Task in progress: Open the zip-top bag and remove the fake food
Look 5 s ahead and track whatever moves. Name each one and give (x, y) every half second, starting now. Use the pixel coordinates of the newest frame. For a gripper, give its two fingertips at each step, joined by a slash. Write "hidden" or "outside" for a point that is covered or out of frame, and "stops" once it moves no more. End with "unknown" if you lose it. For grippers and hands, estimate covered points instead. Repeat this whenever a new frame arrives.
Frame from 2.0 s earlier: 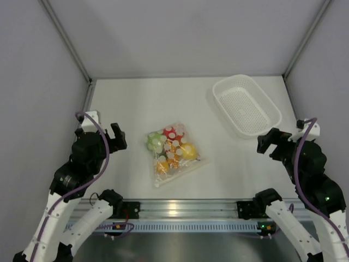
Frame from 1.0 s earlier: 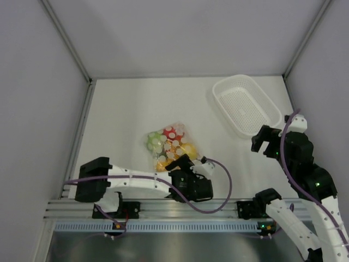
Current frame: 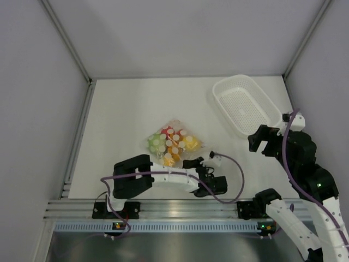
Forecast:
clear polka-dot zip-top bag: (174, 147) (180, 137) (179, 137) (178, 138) (176, 138) (176, 140) (176, 142) (178, 145) (181, 147) (185, 147) (189, 148)
yellow fake pear: (191, 143) hidden hidden hidden hidden hidden (162, 133) (163, 136) (165, 138) (169, 141) (173, 143)
small yellow-orange fake fruit: (168, 160) (178, 144) (181, 136) (184, 136) (183, 136) (183, 139) (187, 142) (192, 146) (195, 147) (198, 147) (202, 146)
knobbly orange-brown fake ginger: (174, 148) hidden hidden (175, 134) (173, 134) (172, 135) (173, 138) (178, 143) (180, 146) (184, 147) (187, 148)
green fake cabbage: (157, 144) (176, 145) (182, 147) (185, 147) (184, 147) (184, 150) (187, 153) (192, 156) (195, 157) (199, 158) (204, 158)
round red fake vegetable: (171, 134) hidden hidden (170, 141) (168, 142) (168, 144) (169, 147) (173, 151) (176, 153) (180, 154) (184, 156)
robot's left gripper: (185, 160)/(185, 160) (182, 120)/(182, 120) (172, 119)/(172, 119) (170, 123)/(170, 123) (169, 124)/(169, 124) (164, 127)/(171, 111) (171, 101)/(186, 97) (187, 111)/(189, 132) (196, 125)/(194, 140) (200, 135)/(199, 137) (199, 133)/(199, 135)
robot's right gripper: (250, 136)/(272, 138) (231, 139)/(248, 133) (206, 147)/(217, 136) (191, 141)/(199, 131) (187, 129)/(188, 128) (187, 130)/(187, 130) (190, 134)/(190, 134) (195, 136)/(195, 136) (195, 137)/(195, 137) (194, 138)/(194, 138) (199, 136)/(200, 136)

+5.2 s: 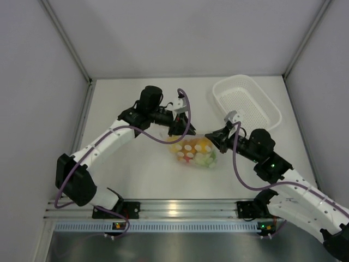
clear polka-dot zip-top bag: (191, 148) (201, 144) (201, 147) (202, 150) (201, 150) stops
yellow fake pear: (174, 144) (186, 141) (186, 143) (186, 144) (185, 144) stops
small yellow-orange fake fruit: (203, 146) (215, 143) (214, 147) (213, 150) (213, 150) (213, 150) stops
knobbly orange-brown fake ginger: (189, 148) (200, 146) (200, 148) (200, 148) (199, 148) stops
green fake cabbage: (206, 158) (216, 156) (216, 159) (216, 162) (215, 162) (214, 162) stops
round red fake vegetable: (186, 156) (198, 154) (197, 156) (196, 157) (195, 157) stops
robot's left gripper: (195, 131)/(195, 133) (176, 119)/(176, 120) (181, 114)/(185, 127) (200, 116)/(202, 128) (198, 123)/(200, 134) (195, 119)/(198, 133) (194, 120)/(197, 133) (194, 121)/(197, 133) (194, 120)/(197, 131) (195, 119)/(197, 131) (196, 122)/(199, 136)
robot's right gripper: (206, 133)/(206, 133) (233, 126)/(233, 125) (220, 137)/(220, 137) (217, 141)/(218, 140) (217, 140)/(217, 139) (217, 139)/(217, 139) (216, 141)/(216, 140) stops

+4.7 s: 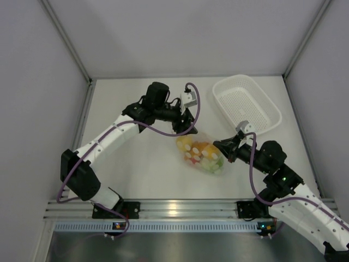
clear polka-dot zip-top bag: (199, 151) (198, 150) (186, 137) (171, 138) (161, 140) (161, 140) (163, 140) (164, 141) (166, 141) (172, 138) (174, 139)
yellow fake pear: (184, 144) (183, 144) (174, 147) (169, 149) (166, 151) (164, 152) (166, 153) (167, 154) (170, 153) (174, 152) (175, 154)
small yellow-orange fake fruit: (211, 152) (210, 151) (197, 132) (177, 127) (164, 124) (165, 125) (168, 125) (169, 127) (173, 128) (182, 127) (186, 131)
knobbly orange-brown fake ginger: (198, 150) (196, 149) (186, 144) (170, 145) (159, 146) (158, 147) (160, 145) (160, 147) (163, 148) (171, 145) (173, 145)
green fake cabbage: (213, 163) (213, 162) (193, 131) (170, 133) (155, 135) (158, 136) hidden hidden (162, 138) hidden hidden
orange fake carrot: hidden hidden (179, 135) (161, 146) (149, 153) (147, 152) (148, 153) (149, 153) (152, 151) (160, 149) (162, 148)
round red fake vegetable: (193, 157) (193, 157) (183, 136) hidden hidden hidden hidden hidden hidden hidden hidden
robot's left gripper: (195, 121)/(197, 132) (197, 128)/(198, 134) (180, 112)/(180, 112) (156, 113)/(156, 113) (161, 119)/(161, 119) (161, 118)/(161, 118) (166, 121)/(166, 121) (165, 120)/(165, 120) (159, 119)/(159, 119) (174, 117)/(174, 117) (183, 120)/(183, 120)
robot's right gripper: (214, 142)/(214, 141) (213, 141)/(213, 141) (204, 126)/(207, 124) (189, 121)/(195, 120) (168, 135)/(180, 135) (179, 139)/(179, 139) (177, 136)/(186, 135) (170, 130)/(180, 129) (196, 135)/(206, 133) (188, 133)/(194, 131) (186, 131)/(192, 129)

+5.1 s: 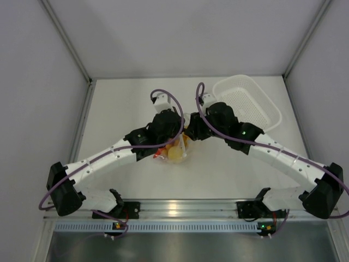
clear polka-dot zip-top bag: (174, 140) (174, 140) (174, 140) (175, 139) (178, 137) (179, 137) (179, 137) (179, 137) (181, 139) (182, 142) (181, 143)
yellow fake pear: (176, 154) (173, 153) (173, 153) (179, 146) (206, 123) (246, 106) (239, 115) hidden hidden (244, 120) (248, 128)
knobbly orange-brown fake ginger: (173, 145) (170, 146) (170, 146) (171, 147) (174, 146) (174, 146) (174, 146) (174, 147) (177, 149) stops
orange fake carrot: (162, 148) hidden hidden (162, 146) (161, 146) (161, 146) (161, 146) (161, 146) (166, 149) (169, 151) (168, 152)
robot's left gripper: (183, 120)/(183, 120) (183, 120)/(183, 120) (183, 120)/(183, 120) (182, 119)/(182, 119) (179, 117)/(179, 117) (179, 117)/(179, 117) (180, 118)/(180, 118) (181, 118)/(181, 118) (180, 119)/(180, 119) (180, 120)/(180, 120) (180, 126)/(180, 126)
robot's right gripper: (185, 132)/(191, 130) (180, 150)/(184, 148) (180, 148)/(181, 148) (186, 140)/(186, 140) (212, 118)/(212, 118) (254, 100)/(254, 100) (243, 105)/(251, 107) (216, 109)/(221, 109) (190, 124)/(196, 124) (188, 129)/(198, 129) (183, 132)/(195, 132)

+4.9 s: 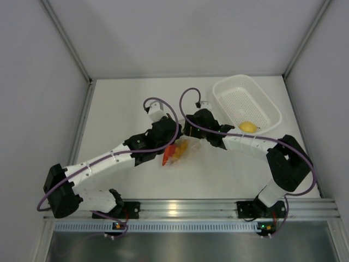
clear polka-dot zip-top bag: (182, 143) (179, 144) (178, 142) (176, 140) (181, 138) (187, 135) (190, 134) (186, 135) (185, 139) (188, 141) (189, 140)
small yellow-orange fake fruit: (188, 130) (185, 130) hidden (189, 128) (209, 119) (232, 107) hidden (244, 90) stops
knobbly orange-brown fake ginger: (179, 151) (175, 151) (173, 149) (173, 147) (178, 147) (186, 147) (190, 147) (187, 148) (184, 148) (184, 148) (187, 146)
green fake cabbage: (181, 137) hidden hidden hidden hidden (189, 130) (190, 128) stops
orange fake carrot: (168, 152) (165, 152) (164, 151) (163, 150) (168, 149) (175, 148) (180, 147) (176, 147) (175, 147) (177, 147) (179, 144)
robot's left gripper: (180, 126)/(180, 126) (179, 130)/(179, 130) (176, 128)/(176, 128) (178, 122)/(178, 122) (179, 119)/(179, 119) (180, 116)/(180, 116) (180, 112)/(180, 112) (181, 116)/(181, 116) (185, 123)/(185, 123) (185, 130)/(185, 130) (185, 133)/(185, 133)
robot's right gripper: (183, 132)/(196, 132) (179, 133)/(191, 133) (181, 132)/(190, 132) (186, 132)/(194, 130) (223, 117)/(233, 117) (238, 108)/(255, 112) (215, 109)/(225, 110) (190, 128)/(198, 127) (188, 137)/(197, 138) (189, 144)/(200, 146) (186, 140)/(195, 144)

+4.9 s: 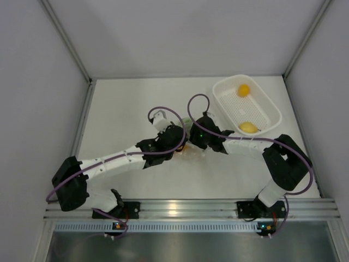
clear polka-dot zip-top bag: (189, 140) (191, 140) (193, 141) (196, 141) (197, 144) (195, 145) (191, 144) (191, 144) (190, 144) (187, 144) (184, 144)
knobbly orange-brown fake ginger: (186, 146) (191, 146) (194, 145) (200, 136) (201, 134) (205, 133) (223, 116) (235, 108) (236, 110) stops
green fake cabbage: (188, 126) (190, 126) (190, 127) (194, 127) (198, 133) (196, 140) (193, 141) (193, 141) (192, 141) (190, 141) (188, 142)
orange fake carrot: (179, 144) (181, 142) (183, 147) (187, 152) (189, 158) (184, 159) (180, 159) (181, 159) (179, 159) (175, 157) (171, 156)
round red fake vegetable: hidden hidden (189, 139) (192, 144) (195, 154) (192, 157) (190, 157) (190, 157) (190, 157) (185, 156) (181, 156)
robot's left gripper: (184, 133)/(184, 133) (186, 135)/(186, 135) (186, 136)/(186, 136) (186, 135)/(186, 135) (190, 125)/(190, 125) (187, 127)/(187, 127) (174, 126)/(174, 126) (174, 126)/(174, 126) (176, 125)/(176, 125) stops
robot's right gripper: (186, 141)/(193, 143) (192, 138)/(200, 142) (196, 140)/(200, 141) (197, 134)/(201, 134) (200, 134)/(204, 132) (202, 136)/(206, 132) (221, 114)/(227, 113) (246, 97)/(251, 98) (237, 102)/(253, 103) (212, 107)/(222, 107) (185, 131)/(189, 131)

